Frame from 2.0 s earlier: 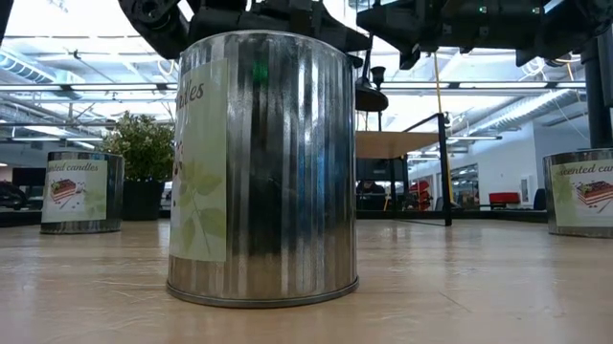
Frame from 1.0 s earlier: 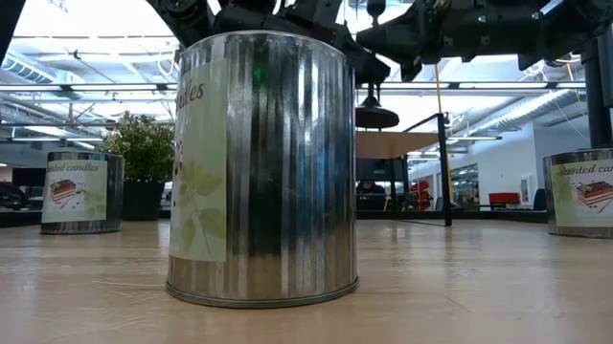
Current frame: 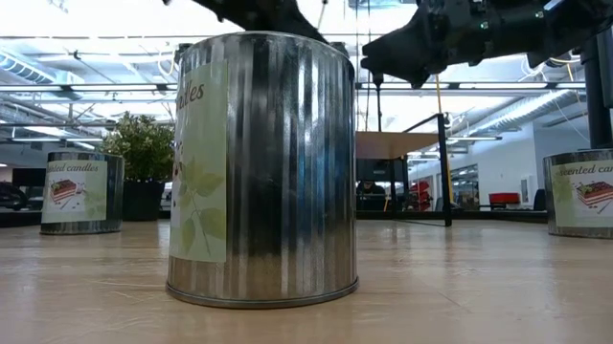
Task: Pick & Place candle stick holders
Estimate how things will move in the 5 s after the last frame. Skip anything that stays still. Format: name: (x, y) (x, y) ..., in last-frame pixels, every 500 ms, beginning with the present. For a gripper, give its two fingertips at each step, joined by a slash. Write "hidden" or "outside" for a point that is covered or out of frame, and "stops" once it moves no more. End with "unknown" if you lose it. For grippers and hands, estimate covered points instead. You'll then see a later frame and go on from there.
black candlestick holder: (314, 40) (236, 50) (226, 61) hidden hidden hidden (195, 73) hidden hidden hidden hidden
silver scented candle tin: (82, 193) (82, 193) (82, 193) (82, 193) (82, 193) (82, 193) (82, 193) (82, 193) (82, 193) (82, 193) (67, 192)
robot's left gripper: (330, 47)/(330, 46) (254, 36)/(254, 36) (242, 79)/(243, 79) (243, 115)/(244, 115) (241, 120)/(243, 120) (240, 113)/(251, 109) (220, 79)/(230, 72) (212, 67)/(212, 58) (178, 61)/(173, 50) (99, 136)/(95, 131) (79, 166)/(72, 163)

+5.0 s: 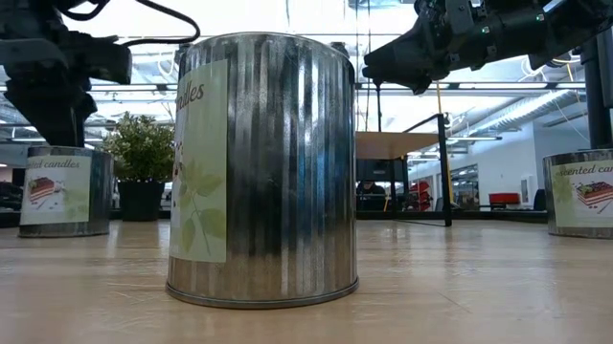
silver scented candle tin: (67, 192) (67, 192) (67, 192) (69, 191) (187, 66) hidden hidden hidden hidden hidden hidden
robot's left gripper: (79, 166)/(72, 163) (95, 132)/(86, 125) (71, 159)/(57, 155) (68, 169)/(67, 169) (190, 22)/(189, 22) (227, 59)/(227, 59) (223, 88)/(223, 88) (219, 89)/(217, 86) (233, 78)/(231, 75) (239, 43)/(236, 37) (234, 47)/(217, 39)
robot's right gripper: (373, 61)/(373, 70) (373, 61)/(373, 70) (374, 63)/(373, 72) (374, 62)/(373, 71) (373, 59)/(373, 69) (374, 62)/(373, 71) (375, 66)/(374, 75) (376, 70)/(375, 78) stops

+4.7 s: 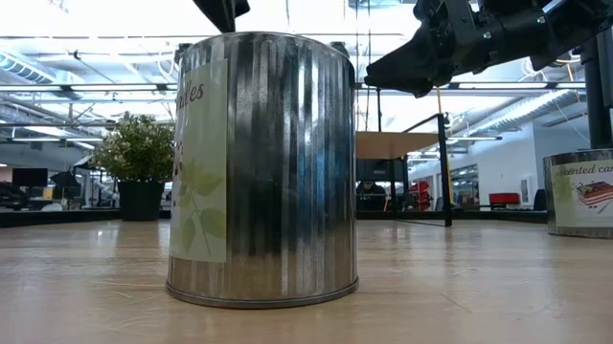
silver scented candle tin: (263, 170) (263, 170) (263, 170) (282, 151) (367, 72) (342, 86) (316, 100) (307, 104) stops
robot's left gripper: (233, 39)/(227, 31) (241, 34)/(217, 29) (207, 29)/(165, 29) (211, 87)/(204, 88) outside outside (327, 76)/(327, 75) (320, 85)/(322, 84) (319, 67)/(321, 64) (305, 9)/(307, 5) (309, 6)/(311, 2)
robot's right gripper: (376, 70)/(375, 78) (378, 75)/(376, 83) (377, 75)/(376, 83) (382, 87)/(381, 96) (382, 86)/(381, 95) (436, 101)/(432, 109) (444, 112)/(438, 118) (452, 112)/(444, 120) (509, 90)/(488, 103) (560, 91)/(538, 110) outside/(592, 58)

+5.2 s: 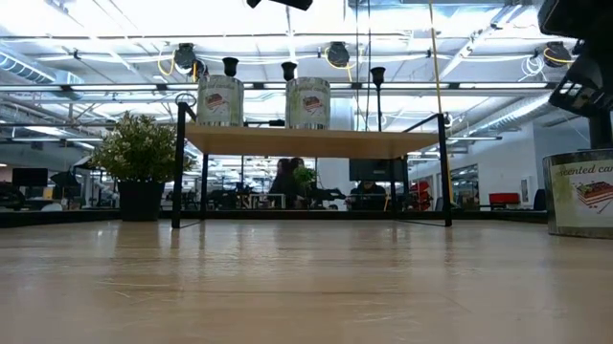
silver scented candle tin: (591, 193) (591, 193) (591, 193) (591, 193) (593, 193) (571, 161) (441, 36) (410, 80) (403, 102) (403, 107) (399, 108)
robot's left gripper: (308, 6)/(311, 2) (309, 6)/(311, 2) (311, 4)/(312, 0) (310, 4)/(312, 1) (290, 24)/(292, 22) (274, 36)/(276, 34) (270, 39)/(272, 37) stops
robot's right gripper: outside/(603, 64) (592, 93)/(581, 111) (539, 50)/(529, 66) (603, 117)/(595, 124) (600, 137)/(594, 140) (605, 141)/(604, 141) outside (399, 36)/(399, 36) (414, 80)/(414, 80) (407, 79)/(405, 80) (411, 87)/(409, 87)

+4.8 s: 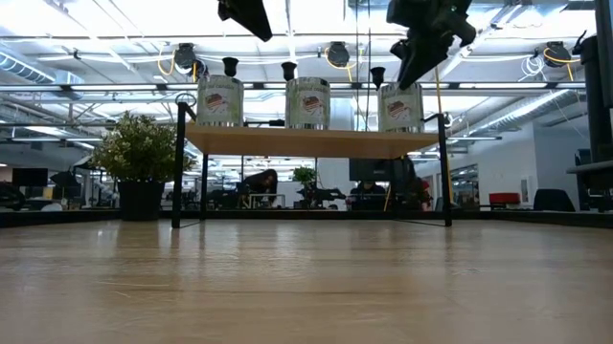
robot's left gripper: (269, 39)/(270, 37) (269, 39)/(270, 36) (269, 39)/(270, 36) (269, 39)/(270, 36) (269, 39)/(270, 36) (269, 39)/(270, 36) (256, 19)/(257, 17) outside (164, 34)/(162, 31) (163, 74)/(160, 72) (154, 75)/(150, 73)
robot's right gripper: (408, 85)/(406, 85) (410, 87)/(409, 87) (408, 86)/(407, 86) (408, 86)/(407, 86) (407, 85)/(406, 85) (401, 81)/(397, 82) (408, 45)/(404, 46) (438, 2)/(437, 3) (463, 36)/(463, 36) (477, 73)/(477, 73) (489, 71)/(488, 71)

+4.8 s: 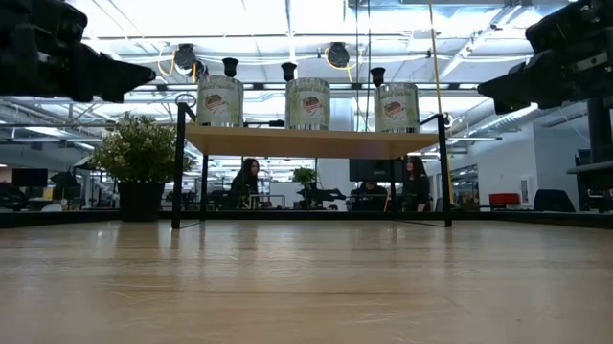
robot's left gripper: (156, 74)/(152, 73) (154, 86)/(150, 85) (153, 94)/(149, 92) stops
robot's right gripper: (485, 75)/(484, 75) (488, 76)/(488, 76) (477, 76)/(477, 76) (473, 84)/(473, 84) stops

